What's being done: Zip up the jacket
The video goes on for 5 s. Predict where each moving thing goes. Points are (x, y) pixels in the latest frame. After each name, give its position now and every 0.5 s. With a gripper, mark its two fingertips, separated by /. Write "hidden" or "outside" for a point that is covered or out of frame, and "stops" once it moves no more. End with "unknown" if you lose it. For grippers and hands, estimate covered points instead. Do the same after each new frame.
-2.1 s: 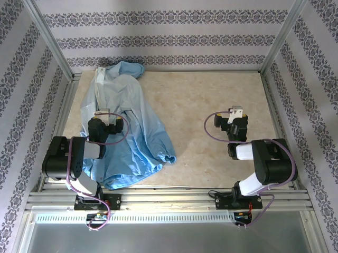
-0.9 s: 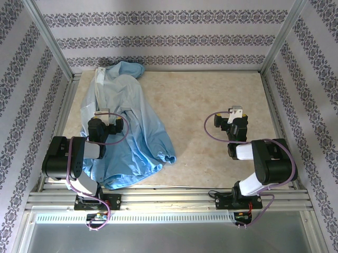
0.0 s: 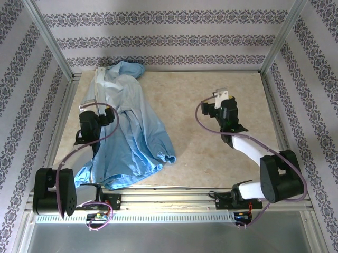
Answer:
light blue gradient jacket: (124, 130) (124, 130) (129, 129) (153, 126) (164, 125) (163, 126) (162, 127) (163, 127) (165, 126) (161, 128) (162, 128)
robot's left gripper: (90, 112)/(108, 108) (94, 133)/(108, 126) (110, 132)/(118, 128) (140, 122)/(146, 120) (153, 119)/(158, 118) (130, 122)/(139, 121) (130, 143)/(139, 142) (126, 143)/(134, 142) (120, 141)/(130, 139) stops
robot's right gripper: (206, 101)/(224, 98) (153, 120)/(167, 114) (146, 135)/(154, 131) (173, 131)/(179, 130) (179, 135)/(186, 135) (166, 131)/(176, 129) (169, 135)/(175, 133) (180, 134)/(181, 134) (190, 129)/(196, 128) (157, 137)/(169, 133) (141, 148)/(148, 145)

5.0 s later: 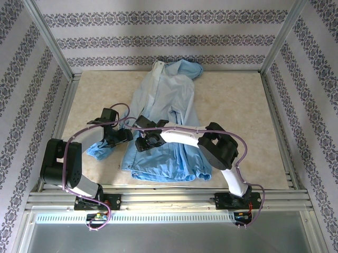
light blue gradient jacket: (162, 128) (161, 128) (161, 128) (162, 128) (167, 127) (167, 127) (166, 128) (165, 127) (167, 127) (170, 126) (170, 126)
robot's left gripper: (121, 143)/(130, 139) (120, 141)/(129, 137) (115, 139)/(124, 135) (116, 142)/(124, 138) (124, 144)/(132, 141) (126, 146)/(137, 144) (128, 146)/(128, 146) (122, 133)/(122, 133) (121, 126)/(121, 126) (135, 135)/(135, 135) (130, 133)/(130, 133)
robot's right gripper: (140, 148)/(148, 144) (146, 141)/(149, 140) (132, 144)/(143, 141) (136, 143)/(136, 143) (173, 119)/(173, 119) (186, 122)/(186, 122) (168, 134)/(178, 130) (180, 141)/(184, 139) (193, 132)/(204, 129) (165, 141)/(175, 138) (153, 153)/(156, 152)

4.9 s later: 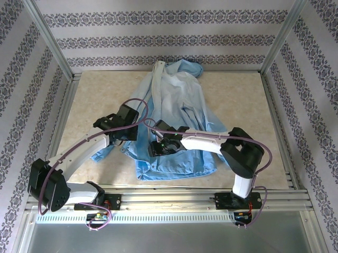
robot's left gripper: (130, 133)/(130, 133) (131, 128)/(131, 128) (152, 133)/(164, 137) (161, 137)/(170, 138) (172, 140)/(172, 140) (171, 141)/(171, 141) (169, 134)/(169, 134) (170, 131)/(170, 131) (165, 132)/(169, 129) (169, 131)/(171, 129) (170, 130)/(170, 130)
robot's right gripper: (151, 153)/(159, 152) (176, 133)/(176, 133) (185, 133)/(185, 133) (182, 132)/(182, 132) (182, 134)/(182, 134) (178, 135)/(188, 134) (173, 142)/(183, 143) (169, 139)/(170, 139) (170, 139)/(171, 139) (171, 142)/(171, 142) (171, 139)/(177, 138)

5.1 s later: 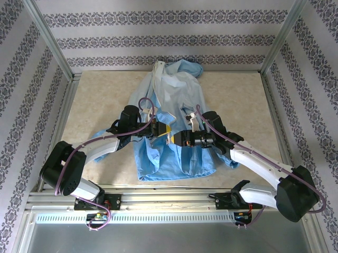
robot's left gripper: (170, 130)/(170, 130) (170, 128)/(170, 128) (170, 128)/(170, 128) (163, 128)/(166, 126) (132, 142)/(141, 137) (133, 150)/(141, 146) (148, 147)/(155, 143) (120, 132)/(120, 132) (134, 138)/(134, 138) (155, 162)/(160, 168) (151, 157)/(162, 163)
robot's right gripper: (171, 139)/(177, 139) (171, 139)/(176, 139) (171, 140)/(173, 140) (172, 139)/(172, 139) (173, 140)/(173, 140) (174, 143)/(174, 143) (176, 146)/(176, 146) (180, 146)/(180, 146) (182, 145)/(182, 145) (189, 145)/(189, 145) (187, 147)/(188, 147)

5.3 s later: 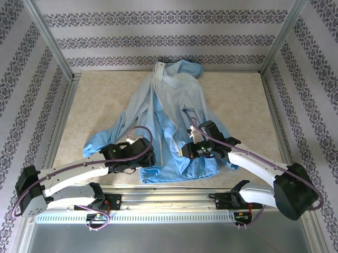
robot's left gripper: (141, 160)/(152, 159) (145, 171)/(153, 168) (146, 162)/(146, 162) (146, 162)/(146, 162) (146, 162)/(146, 162) (145, 164)/(150, 162) (147, 165)/(154, 161) (145, 160)/(155, 156) (143, 166)/(156, 162) (146, 168)/(157, 164) (149, 165)/(151, 164)
robot's right gripper: (181, 153)/(181, 153) (175, 159)/(175, 159) (172, 159)/(172, 159) (170, 156)/(171, 156) (170, 155)/(171, 155) (171, 154)/(171, 154) (170, 154)/(170, 154) (171, 155)/(171, 155) (174, 155)/(174, 155) stops

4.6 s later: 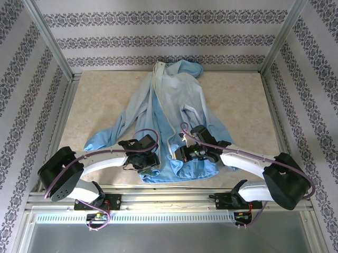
robot's left gripper: (146, 168)/(156, 164) (150, 164)/(152, 163) (156, 153)/(156, 153) (158, 139)/(158, 139) (156, 133)/(156, 133) (156, 131)/(156, 131) stops
robot's right gripper: (174, 155)/(175, 155) (175, 155)/(175, 155) (173, 153)/(173, 153) (170, 147)/(171, 147) (169, 142)/(169, 142) (168, 140)/(168, 140) stops

